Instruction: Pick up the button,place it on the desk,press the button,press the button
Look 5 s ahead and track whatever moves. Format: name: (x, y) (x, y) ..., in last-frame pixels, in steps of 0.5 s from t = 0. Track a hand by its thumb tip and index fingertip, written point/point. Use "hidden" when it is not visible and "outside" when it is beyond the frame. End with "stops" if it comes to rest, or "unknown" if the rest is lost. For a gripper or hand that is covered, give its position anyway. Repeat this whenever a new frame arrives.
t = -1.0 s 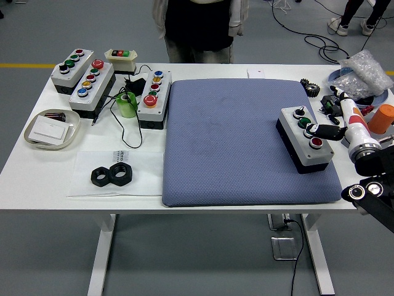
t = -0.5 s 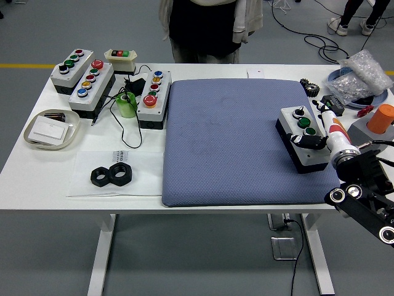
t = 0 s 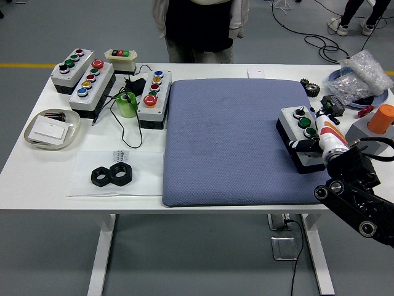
grey four-button control box: (305, 139) (306, 141) (307, 140) (300, 131) (260, 138) (239, 154) (236, 167) stops
white and black robot hand: (289, 144)/(311, 109) (292, 144)/(314, 115) (294, 145)/(313, 117) (289, 138)/(305, 107) (256, 152)/(254, 115) (236, 169)/(227, 131) (233, 182)/(221, 145) (233, 181)/(219, 136) (234, 178)/(217, 129) (238, 172)/(221, 121) (251, 154)/(240, 105)

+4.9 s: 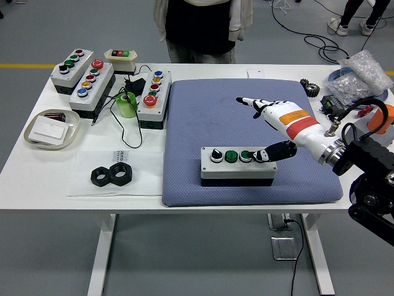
white and black robot hand: (247, 155)/(236, 99) (264, 153)/(251, 127) (269, 168)/(257, 154) (271, 163)/(258, 153) (271, 166)/(258, 154) (266, 164)/(253, 152) (258, 165)/(246, 154) (256, 167)/(244, 155) (265, 144)/(253, 126) (291, 99)/(306, 64) (325, 95)/(328, 79)

